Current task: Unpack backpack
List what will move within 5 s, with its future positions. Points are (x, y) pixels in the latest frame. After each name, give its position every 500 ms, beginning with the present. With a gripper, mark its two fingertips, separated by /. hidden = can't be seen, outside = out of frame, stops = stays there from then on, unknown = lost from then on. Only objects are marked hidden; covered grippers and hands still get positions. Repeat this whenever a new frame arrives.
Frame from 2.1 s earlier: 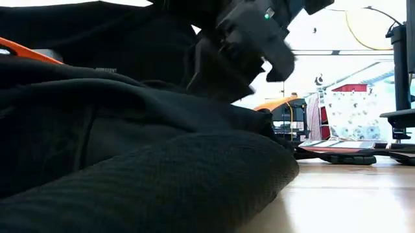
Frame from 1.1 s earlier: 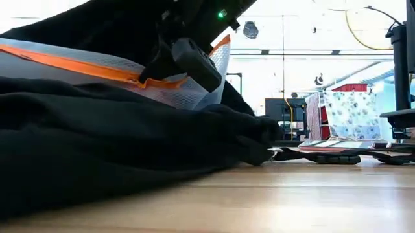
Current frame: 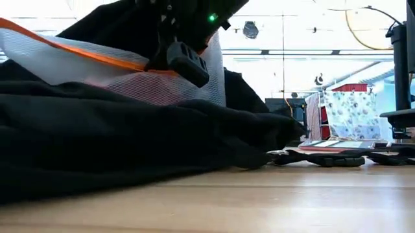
black backpack: (126, 123) (128, 123) (132, 123) (134, 123) (136, 124) (136, 124) (136, 123) (152, 122) (178, 118) (183, 119) (187, 119)
white mesh pouch with orange zipper: (123, 84) (128, 86) (137, 91) (144, 95) (156, 101) (165, 104) (159, 98) (178, 76) (195, 68) (200, 72) (205, 74)
left gripper: outside outside (66, 28)/(72, 26) (58, 81)/(77, 77) (72, 116)/(94, 111) (81, 122)/(92, 119) (43, 74)/(54, 70) (66, 72)/(73, 69) (103, 92)/(116, 88) (97, 124)/(126, 118) (113, 124)/(123, 122)
right gripper: (144, 69)/(149, 72) (149, 74)/(155, 76) (157, 79)/(162, 81) (160, 83)/(165, 85) (162, 87)/(167, 89) (168, 90)/(173, 92) (168, 87)/(173, 89) (184, 54)/(189, 56) (196, 43)/(200, 46) (198, 45)/(202, 48) (203, 49)/(207, 51)

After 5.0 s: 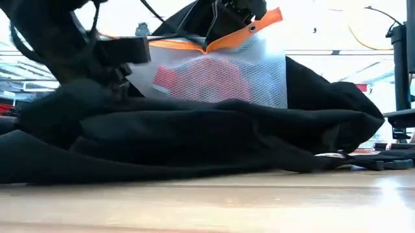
black backpack: (187, 119) (182, 118) (172, 96) (179, 82) (181, 76) (189, 69) (199, 62) (204, 55) (202, 71) (196, 69) (174, 78)
white mesh pouch with orange zipper: (205, 74) (202, 70) (191, 55) hidden (233, 13) hidden hidden hidden (240, 16) hidden hidden
left gripper: (113, 124)/(123, 122) (115, 76)/(124, 72) (117, 21)/(125, 18) outside outside outside outside outside outside outside outside
right gripper: (203, 49)/(207, 51) (201, 44)/(206, 47) (189, 28)/(193, 30) outside outside outside outside outside outside outside outside

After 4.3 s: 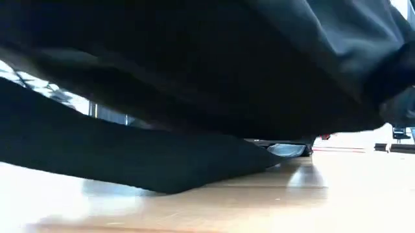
black backpack: (204, 65) (183, 74) (161, 84) (174, 83) (182, 85) (193, 94) (211, 103) (215, 105) (216, 107) (212, 108) (207, 110)
white mesh pouch with orange zipper: hidden hidden (240, 16) (263, 12) (281, 25) (278, 48) (273, 59) (275, 63) (274, 66) (268, 66) (263, 67)
left gripper: outside outside outside outside outside outside (193, 7)/(199, 4) (189, 8)/(196, 5) (186, 12)/(194, 8) (180, 16)/(188, 12) (173, 17)/(181, 14)

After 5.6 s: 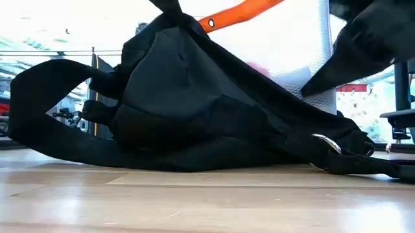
black backpack: (207, 110) (204, 107) (175, 103) (145, 99) (131, 97) (123, 110) (123, 110) (126, 121) (124, 133) (152, 118) (164, 115)
white mesh pouch with orange zipper: (263, 67) (217, 52) (196, 44) (174, 36) (163, 35) (159, 45) (162, 47) (189, 70) (202, 78) (215, 37) hidden
left gripper: (173, 17)/(181, 14) (169, 11)/(177, 8) outside outside outside outside outside (130, 104)/(143, 100) (83, 116)/(96, 113) outside outside
right gripper: (302, 93)/(305, 68) (261, 65)/(263, 61) (243, 58)/(244, 53) (224, 50)/(225, 45) (220, 53)/(220, 48) (211, 54)/(213, 50) (215, 52)/(216, 48) (231, 66)/(232, 61) (254, 72)/(253, 66) (269, 34)/(267, 29) outside

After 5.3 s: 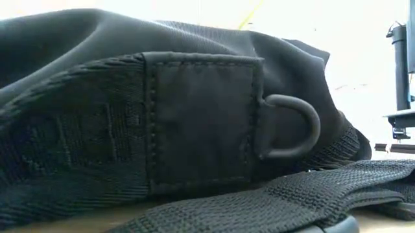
black backpack: (169, 116) (169, 116) (173, 118) (178, 125) (175, 106) (173, 102) (172, 85) (164, 78) (168, 74) (171, 73) (170, 78)
left gripper: outside (139, 23)/(150, 19) (152, 72)/(176, 69) (162, 100)/(182, 97) outside outside outside outside outside outside outside

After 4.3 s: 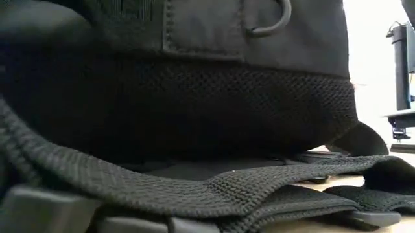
black backpack: (172, 71) (170, 76) (169, 81) (155, 90) (153, 93) (156, 92) (156, 94) (156, 96) (156, 99) (153, 100) (149, 100)
left gripper: outside outside outside (216, 21)/(224, 17) outside outside outside outside (152, 58)/(165, 55) (160, 55)/(173, 51) (172, 49)/(185, 45)
right gripper: outside outside outside (265, 30)/(257, 23) (274, 29)/(264, 20) (270, 23)/(261, 17) (259, 19)/(252, 15) (253, 19)/(245, 15) (246, 19)/(238, 15) (242, 27)/(234, 22) (239, 39)/(233, 34)

